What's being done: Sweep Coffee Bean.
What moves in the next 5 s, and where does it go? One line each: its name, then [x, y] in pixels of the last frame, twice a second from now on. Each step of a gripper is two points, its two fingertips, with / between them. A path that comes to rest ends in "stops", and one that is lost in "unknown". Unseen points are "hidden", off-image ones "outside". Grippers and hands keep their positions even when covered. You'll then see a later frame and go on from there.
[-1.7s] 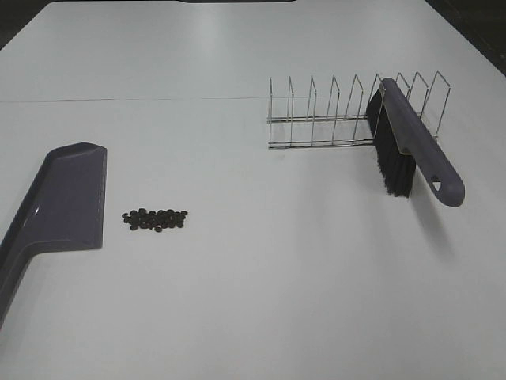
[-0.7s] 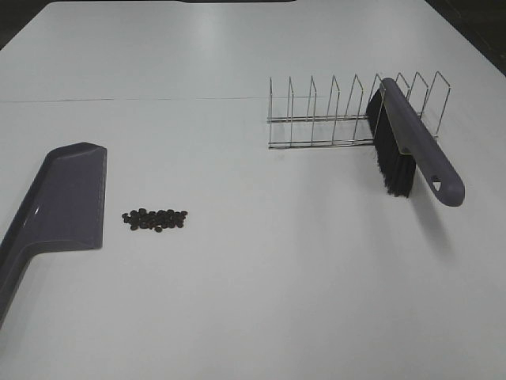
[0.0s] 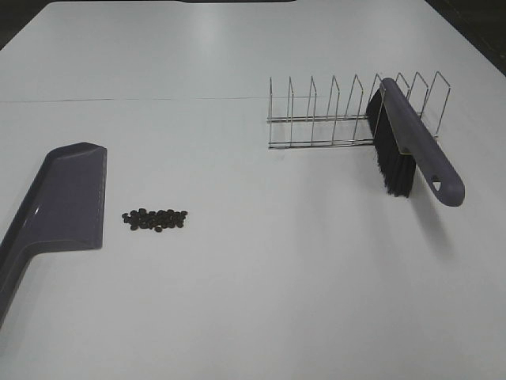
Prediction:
left gripper: outside outside outside outside outside outside outside [36, 268]/[0, 264] [50, 271]/[0, 267] [33, 279]/[0, 275] [13, 284]/[0, 275]

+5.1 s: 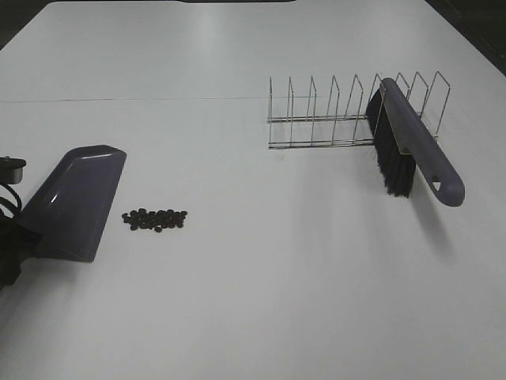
dark purple dustpan: [54, 219] [60, 225] [61, 226] [61, 226] [58, 225] [46, 222] [35, 219] [26, 214] [20, 207] [15, 199] [8, 196]
purple hand brush with black bristles: [410, 144] [410, 144] [410, 144] [410, 144] [410, 144] [410, 144] [410, 144] [417, 135] [433, 116] [449, 97] [476, 107]
right gripper: outside outside outside outside outside outside outside [391, 111]/[427, 108] [405, 100]/[436, 94] [418, 89]/[445, 81] [447, 98]/[475, 88]

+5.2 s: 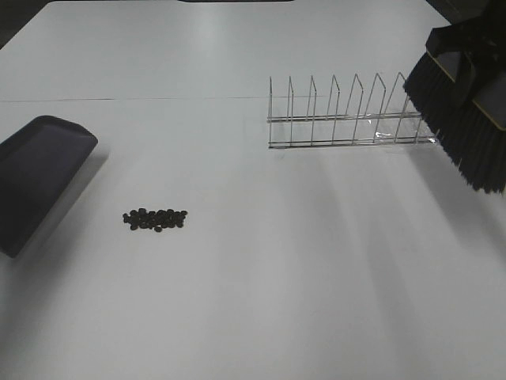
dark purple dustpan: [5, 196] [43, 211] [71, 217] [76, 221] [79, 225] [79, 230] [79, 232] [79, 232] [78, 231] [81, 211] [89, 189]
purple hand brush with black bristles: [489, 117] [462, 167] [395, 192] [318, 213] [241, 231] [183, 248] [132, 251] [145, 189] [256, 102] [369, 91] [409, 109]
pile of dark coffee beans: [155, 219] [155, 219] [156, 219] [157, 220] [159, 221] [143, 225] hidden hidden [67, 231] [68, 212] [80, 191]
left gripper: outside outside [2, 269]/[0, 255] [8, 277]/[0, 263] [13, 283]/[0, 268] [11, 293]/[0, 277] [9, 296]/[0, 281] [10, 297]/[0, 281] [12, 299]/[0, 284] [32, 278]/[10, 267] [59, 247]/[29, 239]
right gripper: [462, 105]/[492, 95] [427, 155]/[455, 145] [346, 180]/[372, 171] [270, 196]/[295, 188] [203, 207]/[229, 199] [150, 217]/[180, 210] [102, 219]/[137, 213] [116, 156]/[151, 149] [221, 79]/[254, 68] [324, 74]/[356, 63] [362, 94]/[393, 83]

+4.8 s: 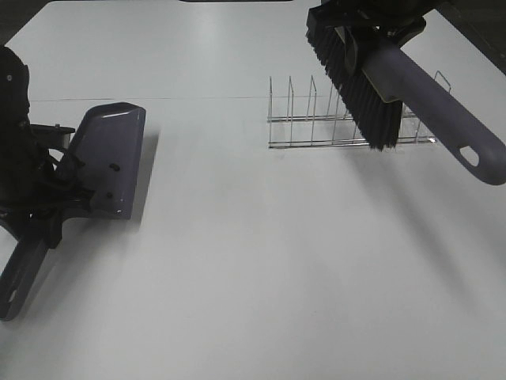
dark purple dustpan: [85, 186] [95, 193] [97, 195] [97, 193] [96, 185] [94, 177] [93, 172] [93, 171] [93, 171] [100, 173] [110, 176]
purple hand brush with black bristles: [400, 92] [422, 134] [444, 141] [453, 147] [441, 150] [429, 152] [419, 148] [412, 135] [407, 128] stops
pile of dark coffee beans: [74, 188] [88, 194] [91, 196] [91, 194] [90, 185] [88, 176] [87, 171] [87, 170] [87, 170] [93, 173] [102, 179]
left gripper: [53, 248]/[22, 240] [68, 245]/[39, 237] [71, 244]/[43, 236] [71, 241]/[41, 233] [67, 233]/[37, 225] [64, 226]/[34, 217] [63, 221]/[32, 212] [63, 220]/[32, 212] [64, 220]/[33, 211] [73, 222]/[42, 216] [86, 225]/[57, 221]
right gripper: [353, 75]/[384, 64] [376, 121]/[405, 110] [401, 129]/[430, 118] [419, 132]/[447, 123] [410, 134]/[436, 126] [401, 136]/[425, 129] [393, 133]/[416, 128] [387, 122]/[410, 118] [376, 99]/[419, 96] [403, 82]/[467, 77] [436, 78]/[504, 71]

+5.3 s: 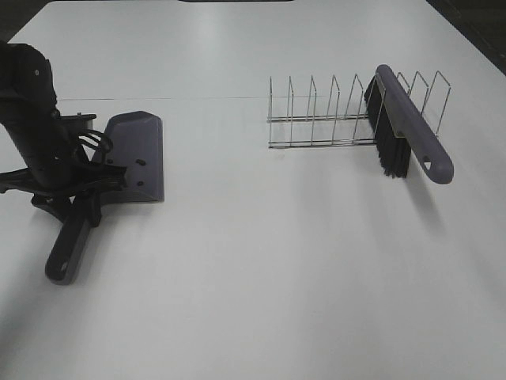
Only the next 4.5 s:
left gripper: [95, 226]/[66, 222] [95, 189]/[44, 188] [96, 166]/[31, 168] outside outside outside outside outside outside outside

